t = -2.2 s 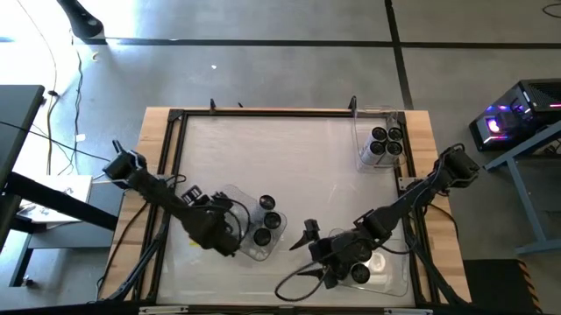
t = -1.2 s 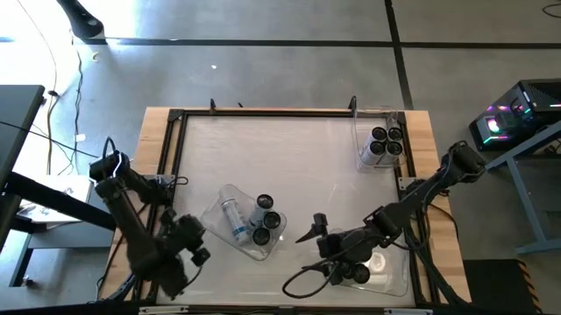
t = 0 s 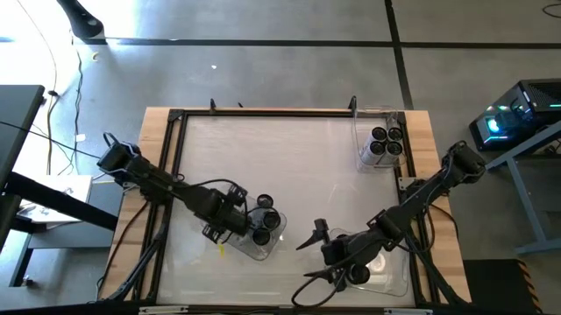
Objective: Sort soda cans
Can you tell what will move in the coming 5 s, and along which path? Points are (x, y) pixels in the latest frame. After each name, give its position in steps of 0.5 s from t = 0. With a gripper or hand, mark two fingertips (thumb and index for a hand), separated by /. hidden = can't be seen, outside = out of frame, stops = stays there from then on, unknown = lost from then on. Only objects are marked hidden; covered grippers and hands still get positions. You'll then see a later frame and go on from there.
robot's left gripper: (238, 205)/(229, 219) (237, 207)/(225, 218) (238, 211)/(225, 220) (239, 213)/(226, 220) (241, 211)/(228, 218) (239, 213)/(225, 219) (238, 212)/(229, 218) (248, 210)/(240, 218) (245, 206)/(236, 216) (248, 203)/(237, 217) (240, 200)/(232, 211)

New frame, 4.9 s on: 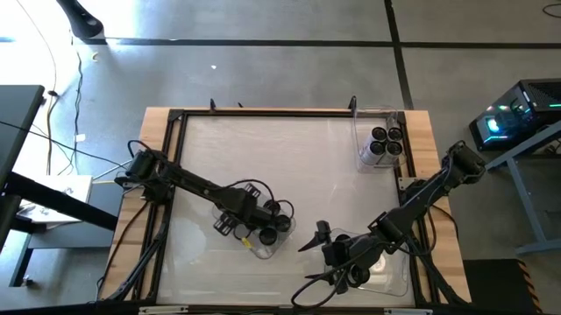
silver can with blue band: hidden (248, 221) (256, 225) (258, 226) (259, 222) (257, 213) (258, 213) (273, 187) (302, 185) (307, 186) (310, 190)
robot's left gripper: (243, 202)/(234, 213) (234, 202)/(227, 215) (235, 212)/(232, 228) (236, 211)/(233, 227) (236, 207)/(234, 223) (238, 204)/(237, 221) (241, 204)/(241, 221) (230, 186)/(230, 207) (241, 166)/(246, 188) (267, 174)/(270, 194) (285, 182)/(288, 201)
robot's right gripper: (305, 277)/(299, 252) (297, 256)/(297, 232) (282, 243)/(282, 219) (266, 241)/(266, 217) (264, 236)/(263, 213) (263, 227)/(264, 204) (262, 223)/(263, 206) (280, 200)/(286, 184) (317, 194)/(316, 179) (324, 194)/(321, 177) (329, 196)/(323, 181)

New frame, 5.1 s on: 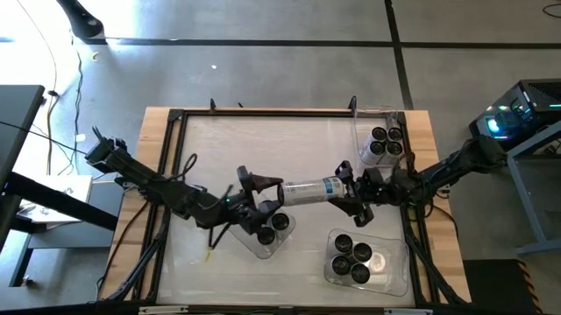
silver can with blue band: (311, 191) (309, 191) (308, 192) (306, 193) (306, 193) (305, 192) (305, 191) (303, 192) (301, 194) (261, 177) (250, 193)
robot's left gripper: (283, 181)/(287, 200) (286, 182)/(288, 202) (291, 181)/(289, 198) (292, 182)/(291, 200) (291, 180)/(291, 198) (290, 179)/(290, 199) (296, 182)/(293, 205) (293, 183)/(291, 203) (291, 186)/(291, 203) (258, 167)/(259, 185) (215, 195)/(216, 212)
robot's right gripper: (328, 196)/(323, 181) (325, 191)/(321, 177) (324, 197)/(319, 183) (323, 199)/(318, 185) (323, 200)/(318, 186) (323, 198)/(318, 183) (321, 198)/(317, 183) (321, 198)/(317, 183) (322, 201)/(317, 186) (316, 178)/(318, 159) (316, 177)/(319, 157)

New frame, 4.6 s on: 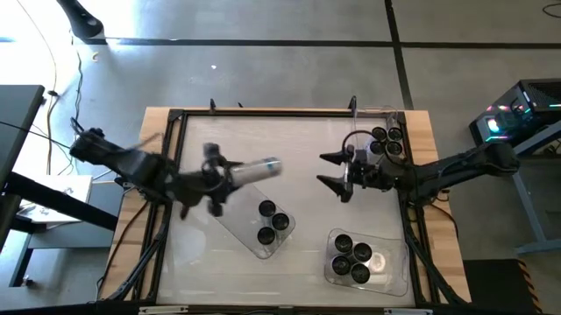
silver can with blue band: (252, 172) (249, 199) hidden hidden (253, 224) (253, 224) (253, 224) (253, 215) (252, 200) (251, 185) (251, 170)
silver can with black lid: (266, 213) (266, 213) (266, 213) hidden (266, 213) (267, 212) (267, 212) (267, 204) (267, 191) (266, 177) (265, 161)
silver can with black lid: (278, 226) (278, 226) (278, 226) (278, 226) (278, 226) (278, 226) (278, 226) (277, 218) (275, 205) (273, 191) (270, 177)
silver can with black lid: (266, 238) (266, 238) (266, 238) (266, 238) (266, 238) (266, 238) (266, 238) (264, 229) (261, 214) (257, 199) (253, 184)
clear plastic bin: (253, 219) (253, 219) (253, 219) (253, 219) (253, 219) (253, 219) (253, 219) (254, 209) (256, 193) (256, 178) (254, 164)
robot's left gripper: (245, 165)/(246, 182) (220, 200)/(221, 217) (249, 218)/(246, 234) (259, 210)/(255, 229) (253, 209)/(251, 229) (221, 218)/(222, 239) (227, 219)/(228, 235) (227, 203)/(227, 216) (226, 180)/(226, 192) (229, 162)/(227, 174) (225, 149)/(224, 160)
robot's right gripper: (316, 176)/(319, 157) (316, 178)/(319, 157) (317, 186)/(318, 164) (318, 189)/(318, 167) (316, 190)/(317, 169) (307, 187)/(311, 167) (309, 197)/(307, 175) (298, 213)/(295, 187) (284, 226)/(277, 201) stops

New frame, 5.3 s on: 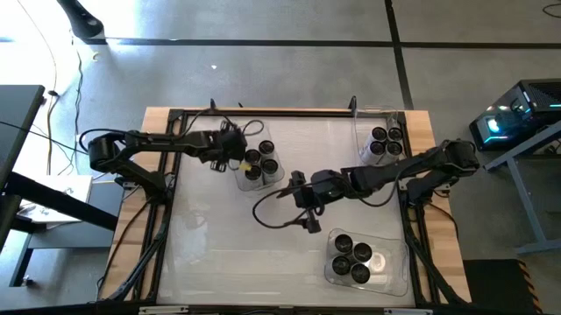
human hand: outside outside outside outside (186, 11)/(191, 14) (131, 49)/(137, 53) (90, 70)/(99, 73) outside outside outside outside
robot's left gripper: (231, 137)/(228, 148) (239, 123)/(236, 134) (233, 113)/(234, 125) (216, 137)/(223, 146) (226, 151)/(232, 156) (223, 153)/(228, 158) (217, 150)/(223, 155) (221, 152)/(226, 158) stops
robot's right gripper: (284, 223)/(277, 199) (282, 215)/(277, 191) (289, 200)/(285, 176) (290, 184)/(294, 163) (277, 189)/(281, 169) (269, 185)/(274, 166) (291, 173)/(299, 153) (362, 194)/(371, 178) (374, 184)/(381, 167) (377, 180)/(382, 165) (378, 176)/(383, 161)

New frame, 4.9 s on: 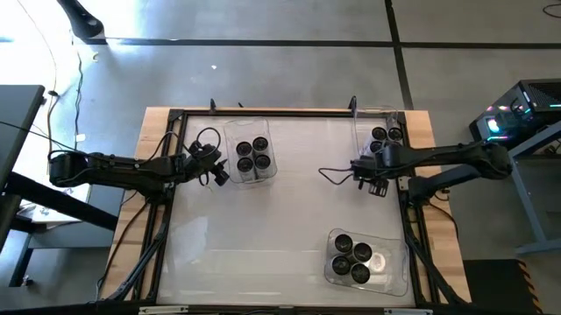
clear plastic bin: (379, 140) (379, 140) (366, 144) (353, 147) (316, 148) (304, 148) (299, 147) stops
silver can with black lid: (375, 140) (375, 140) (362, 143) (349, 147) (312, 150) (299, 150) (294, 148) stops
silver can with black lid: (391, 140) (391, 140) (377, 146) (364, 152) (329, 151) (315, 152) (309, 151) stops
silver can with black lid: (373, 153) (371, 151) (355, 154) (340, 157) (309, 163) (293, 163) stops
silver can with black lid: (390, 154) hidden hidden hidden hidden hidden hidden hidden hidden hidden (305, 164)
robot's left gripper: (222, 154)/(227, 159) (222, 154)/(227, 159) (222, 153)/(227, 159) (225, 149)/(229, 155) (234, 147)/(236, 150) (239, 142)/(239, 143) (231, 139)/(231, 140) (230, 139)/(231, 140) (228, 138)/(229, 139) (223, 133)/(224, 134) (214, 134)/(214, 135)
robot's right gripper: (377, 175)/(382, 160) (369, 173)/(373, 165) (364, 172)/(364, 172) (340, 176)/(341, 176) (308, 182)/(308, 182) (285, 183)/(285, 183) (283, 182)/(283, 182) (281, 177)/(281, 177) (281, 180)/(280, 172) (295, 195)/(295, 182) (342, 250)/(346, 237)

